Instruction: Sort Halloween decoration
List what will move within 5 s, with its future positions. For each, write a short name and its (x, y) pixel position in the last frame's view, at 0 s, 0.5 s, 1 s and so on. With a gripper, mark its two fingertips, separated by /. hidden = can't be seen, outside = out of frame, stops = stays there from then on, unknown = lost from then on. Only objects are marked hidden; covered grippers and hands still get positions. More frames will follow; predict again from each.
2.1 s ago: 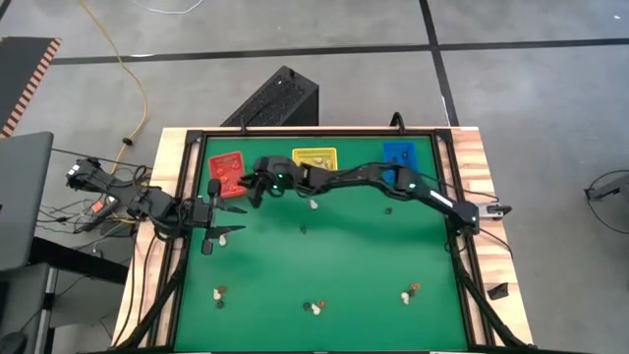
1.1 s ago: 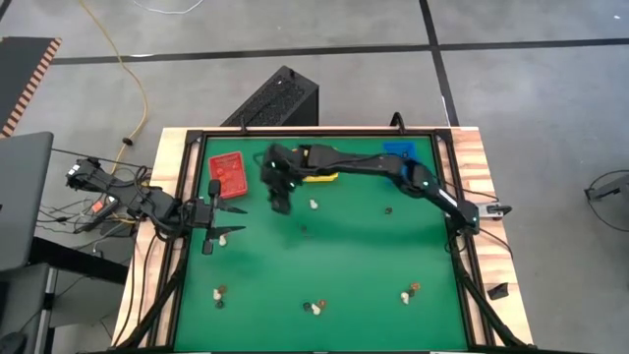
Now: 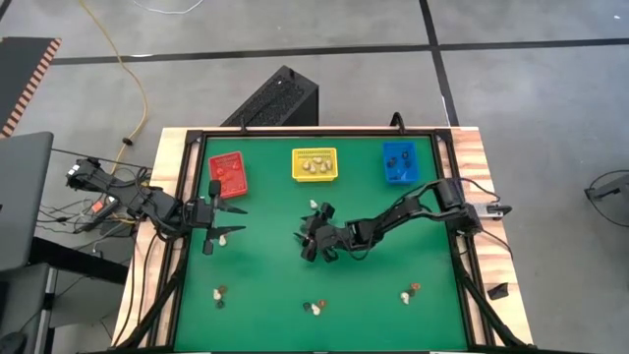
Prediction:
small black figurine: (303, 229) hidden hidden hidden hidden hidden hidden (397, 160) stops
robot's left gripper: (248, 215)/(246, 227) (248, 215)/(246, 227) (248, 215)/(246, 227) (248, 215)/(246, 227) (248, 215)/(246, 227) (248, 215)/(246, 227) (250, 208)/(250, 220) stops
robot's right gripper: (295, 231)/(302, 217) (299, 233)/(306, 222) (314, 223)/(316, 218) (383, 171)/(389, 167) (396, 165)/(405, 160) (377, 173)/(388, 166) (384, 281)/(388, 268) (421, 302)/(423, 287) (417, 293)/(418, 279) (418, 292)/(418, 281) (401, 272)/(401, 268)

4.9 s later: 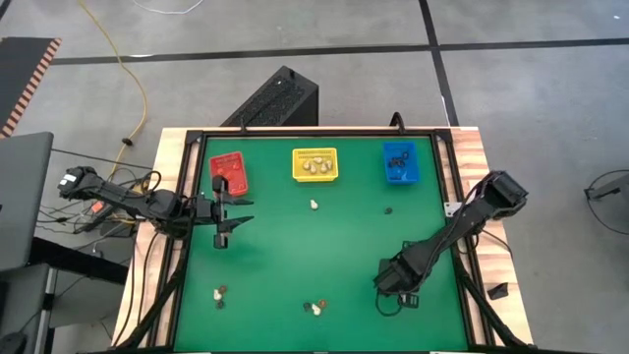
robot's left gripper: (253, 204)/(253, 216) (253, 202)/(253, 214) (250, 194)/(252, 206) (244, 192)/(246, 204) (244, 191)/(247, 202) (246, 216)/(247, 226) (225, 235)/(230, 243) (216, 238)/(224, 243) (218, 240)/(226, 245) (221, 241)/(228, 245) (230, 246)/(232, 248)
robot's right gripper: (410, 280)/(411, 276) (319, 229)/(320, 224) (246, 188)/(247, 184) (228, 177)/(230, 173) (233, 184)/(235, 172) (289, 184)/(289, 174) (322, 217)/(323, 205) (344, 219)/(344, 207) (349, 222)/(349, 209) stops

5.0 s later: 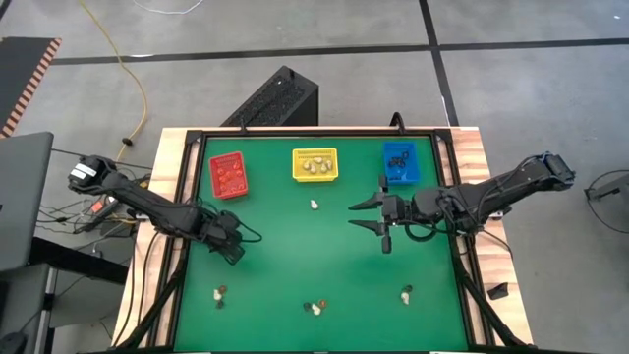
small white ghost: hidden (287, 208) (317, 160) hidden (313, 165) stops
robot's left gripper: (230, 246)/(232, 248) (288, 212)/(290, 215) (315, 174)/(317, 177) (309, 155)/(314, 164) (288, 212)/(287, 223) (245, 290)/(241, 304) (229, 295)/(228, 308) (225, 284)/(227, 296) (223, 282)/(225, 294) (224, 286)/(225, 292) (243, 251)/(244, 257)
robot's right gripper: (349, 221)/(349, 209) (349, 219)/(349, 207) (349, 213)/(350, 201) (350, 216)/(350, 205) (353, 228)/(352, 216) (356, 243)/(354, 231) (339, 240)/(338, 227) stops

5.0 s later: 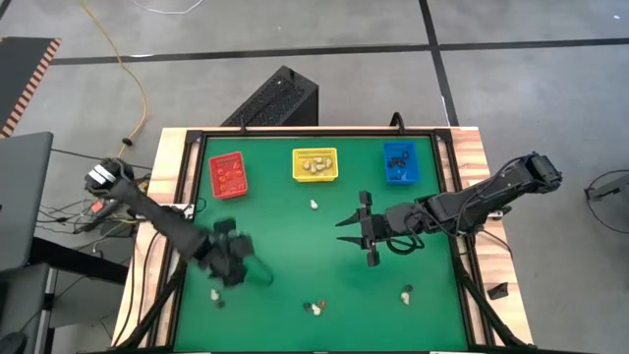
small white ghost: (214, 295) (214, 295) (214, 295) (214, 295) hidden hidden hidden hidden hidden (303, 204) (312, 186)
robot's left gripper: (243, 251)/(244, 257) (232, 176)/(236, 180) (223, 164)/(231, 169) (237, 204)/(244, 213) (235, 284)/(232, 297) (222, 292)/(215, 305) (219, 291)/(212, 301) (218, 294)/(213, 301) (225, 283)/(222, 288) (305, 201)/(305, 206) (318, 158)/(319, 163)
robot's right gripper: (337, 238)/(336, 226) (337, 238)/(336, 226) (339, 238)/(337, 226) (339, 239)/(338, 226) (339, 239)/(338, 227) (339, 238)/(338, 226) (339, 238)/(338, 226) (339, 238)/(338, 226) (339, 238)/(338, 226) (340, 229)/(339, 218) (351, 219)/(351, 208)

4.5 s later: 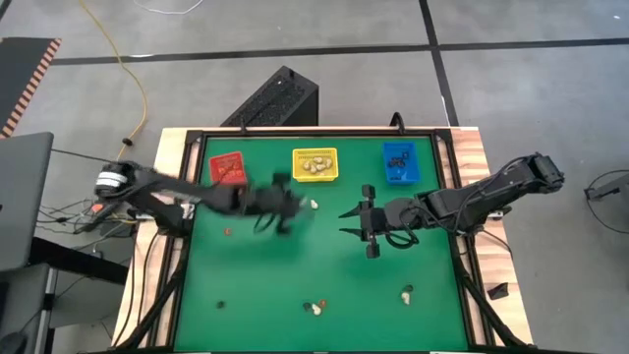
small white ghost: (303, 204) (312, 186) (320, 168) stops
robot's left gripper: (305, 201)/(305, 206) (318, 158)/(319, 163) (314, 151)/(316, 162) (276, 157)/(278, 168) (263, 183)/(265, 191) (251, 181)/(253, 190) stops
robot's right gripper: (340, 229)/(339, 218) (351, 219)/(351, 208) (379, 210)/(385, 203) (388, 205)/(397, 201) (382, 206)/(392, 204) (382, 211)/(390, 210) (386, 197)/(392, 195) (392, 170)/(398, 167) (398, 168)/(404, 166) (387, 176)/(400, 171) (381, 268)/(391, 261)

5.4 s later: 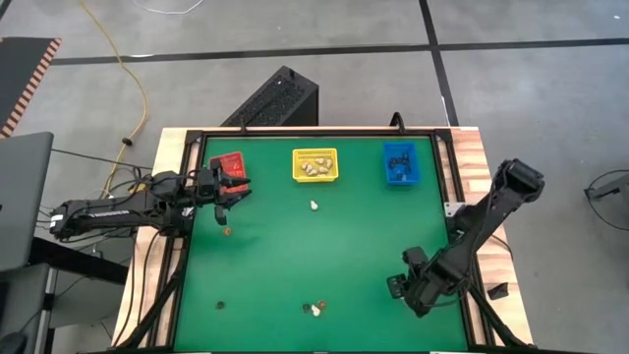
robot's right gripper: (401, 288)/(415, 285) (398, 303)/(412, 300) (395, 301)/(408, 297) (395, 303)/(398, 301) (383, 311)/(389, 308) (395, 333)/(410, 329) (392, 338)/(407, 335) (389, 336)/(404, 333) (392, 333)/(404, 330) (387, 335)/(394, 333) (344, 275)/(350, 272)

